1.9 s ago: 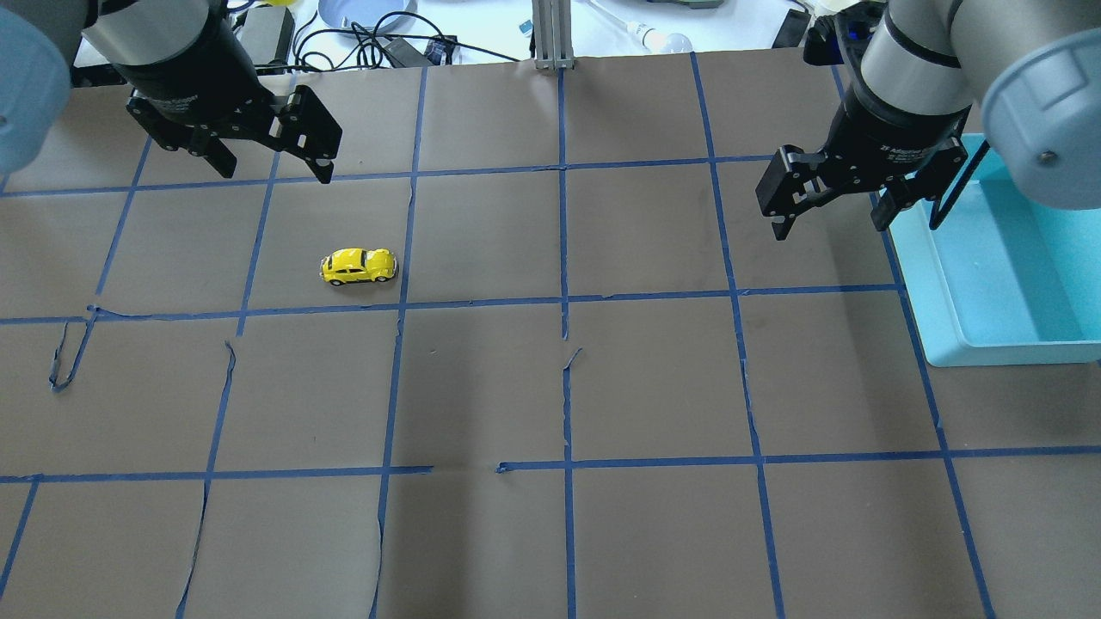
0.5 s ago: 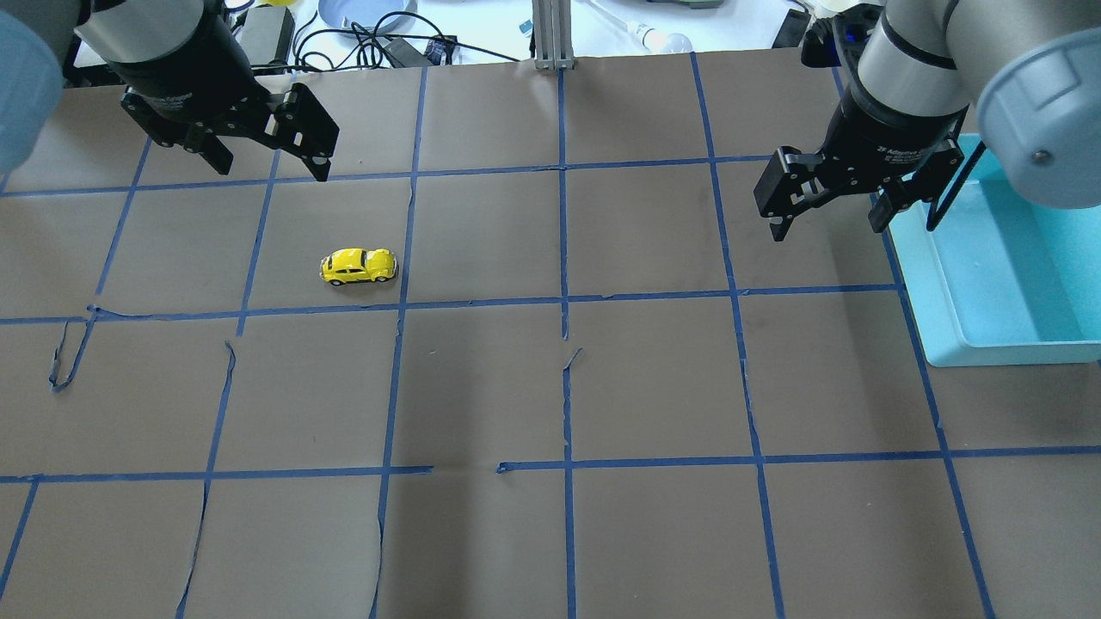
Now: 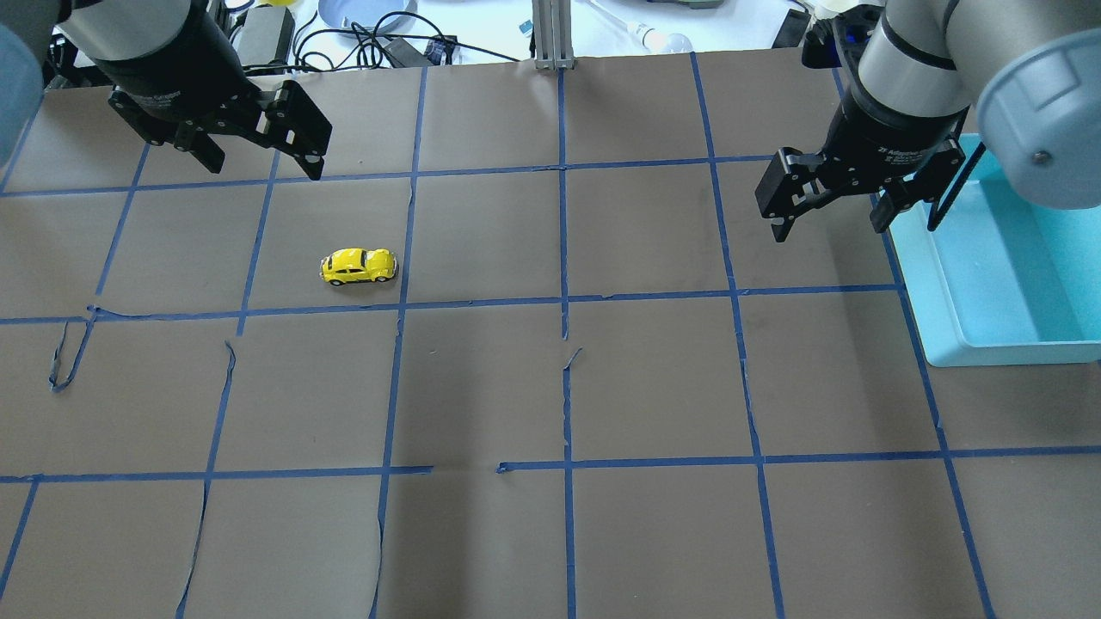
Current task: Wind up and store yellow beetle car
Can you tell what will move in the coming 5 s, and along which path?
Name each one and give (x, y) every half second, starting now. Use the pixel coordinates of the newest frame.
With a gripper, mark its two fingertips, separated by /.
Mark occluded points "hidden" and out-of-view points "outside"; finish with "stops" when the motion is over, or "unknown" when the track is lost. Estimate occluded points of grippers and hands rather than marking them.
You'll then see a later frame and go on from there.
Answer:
robot's left gripper: (226, 165)/(317, 170) (229, 164)/(316, 169) (229, 164)/(319, 170) (269, 155)/(340, 183) (322, 213)/(363, 259) (349, 211)/(363, 265) (363, 215)/(370, 267) (347, 216)/(347, 268) (349, 225)/(348, 275) (355, 231)/(352, 279) (363, 228)/(357, 277)

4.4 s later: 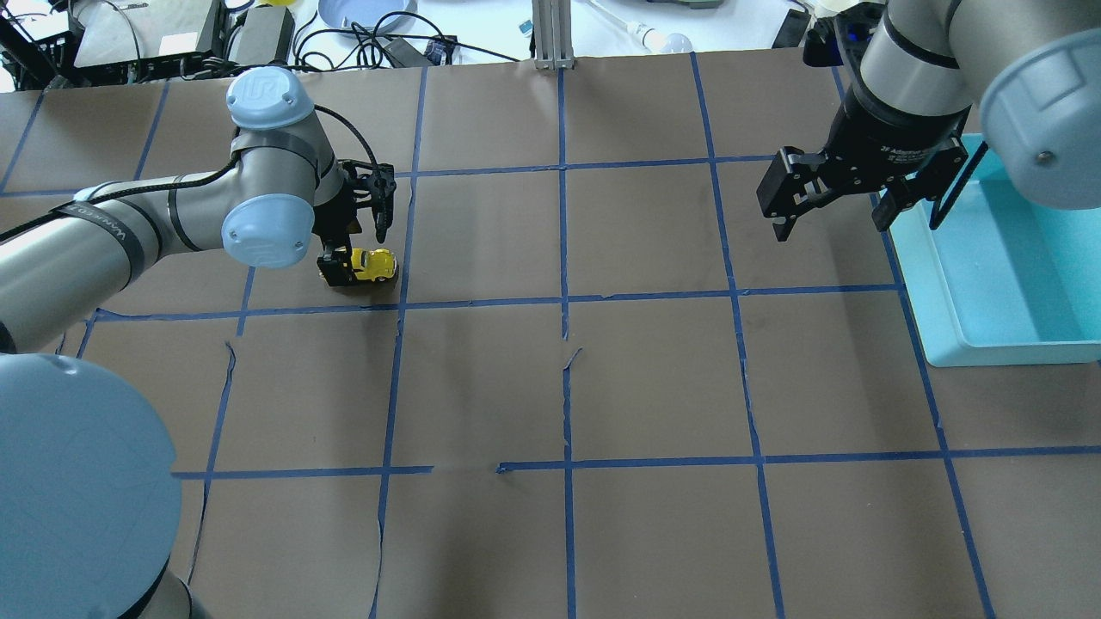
yellow beetle toy car: (358, 267) (358, 267) (358, 267) (358, 267) (358, 267) (358, 267) (358, 267) (350, 266) (337, 264) (311, 264) (283, 266)
robot's left gripper: (354, 230)/(352, 280) (362, 229)/(356, 277) (356, 230)/(353, 278) (351, 234)/(350, 281) (357, 240)/(355, 287) (359, 245)/(357, 286) (360, 250)/(358, 277) (359, 251)/(356, 274) (340, 251)/(338, 275) (314, 250)/(310, 274) (286, 255)/(282, 279)

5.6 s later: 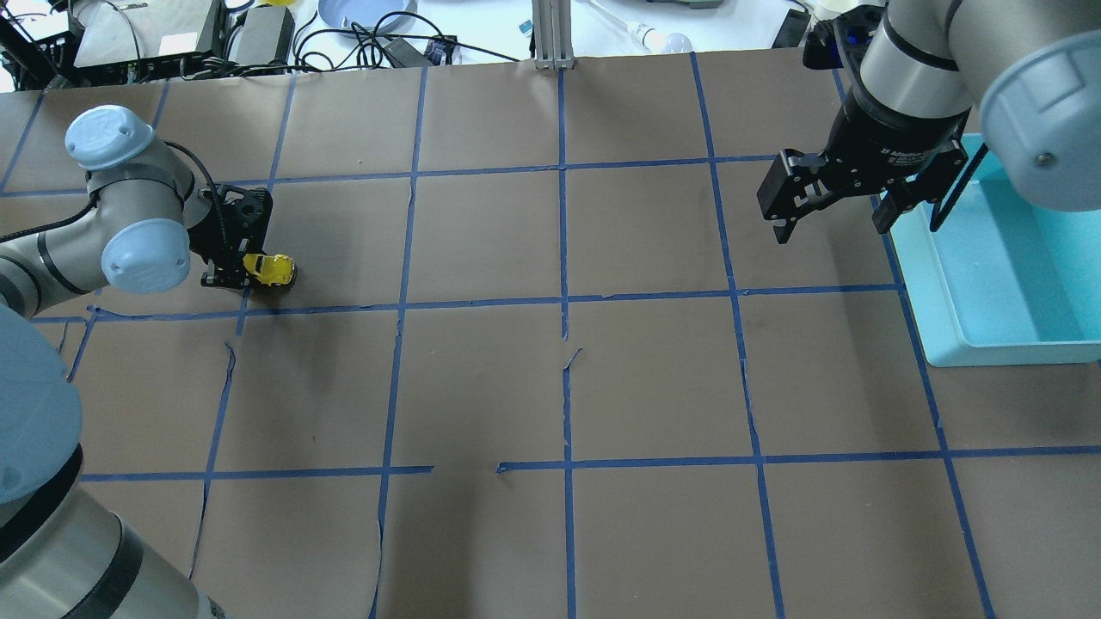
yellow beetle toy car: (258, 270) (241, 273) (267, 273) (297, 272) (559, 259) (848, 242) (839, 242) stops
robot's left gripper: (262, 259)/(257, 283) (246, 262)/(240, 285) (235, 263)/(229, 288) (233, 253)/(224, 291) (244, 241)/(237, 279) (296, 210)/(300, 249) (340, 173)/(373, 213) (328, 145)/(392, 169) (255, 161)/(342, 169) (213, 185)/(307, 191) (211, 145)/(305, 146)
robot's right gripper: (783, 234)/(875, 226) (783, 234)/(875, 226) (784, 234)/(875, 225) (784, 234)/(875, 225) (784, 234)/(875, 225) (784, 234)/(875, 225) (788, 236)/(878, 224) (824, 228)/(910, 201) (805, 221)/(860, 177) (831, 244)/(865, 198) (826, 255)/(850, 210)

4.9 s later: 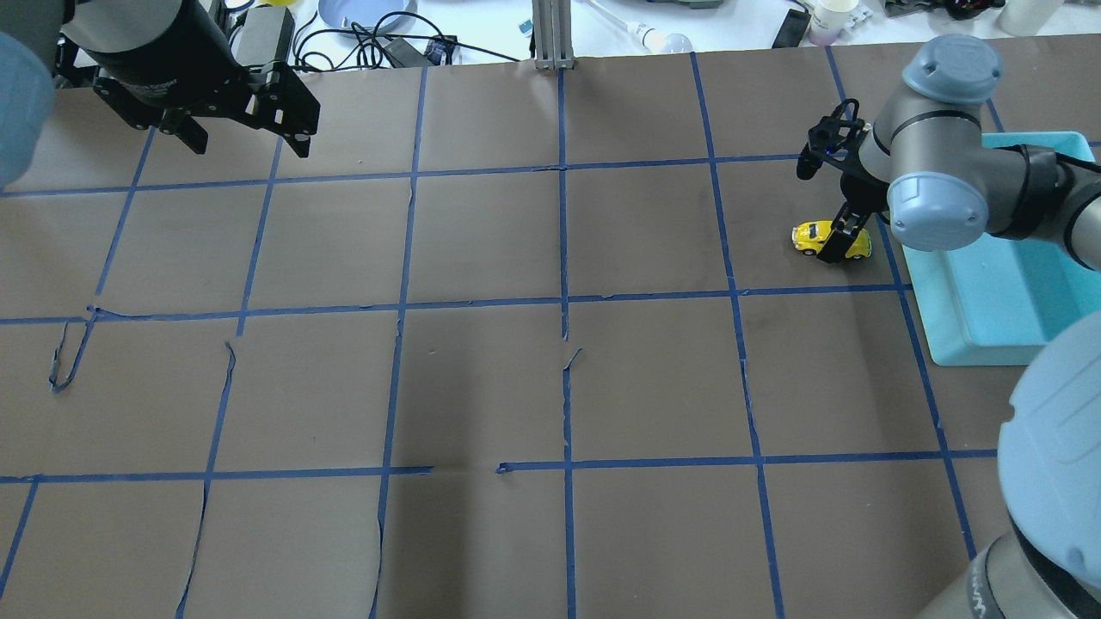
yellow beetle toy car: (831, 241) (830, 241) (832, 240) (894, 182) (980, 162) (1012, 206) (985, 241) (969, 251) stops
robot's right gripper: (826, 254)/(851, 209) (822, 261)/(845, 219) (827, 252)/(840, 230) (861, 195)/(874, 172) (993, 171)/(1000, 146) (1030, 219)/(1029, 194) (992, 253)/(992, 228) (1012, 226)/(1026, 175) (1041, 196)/(1099, 160) (977, 175)/(1071, 181) (864, 173)/(957, 193)

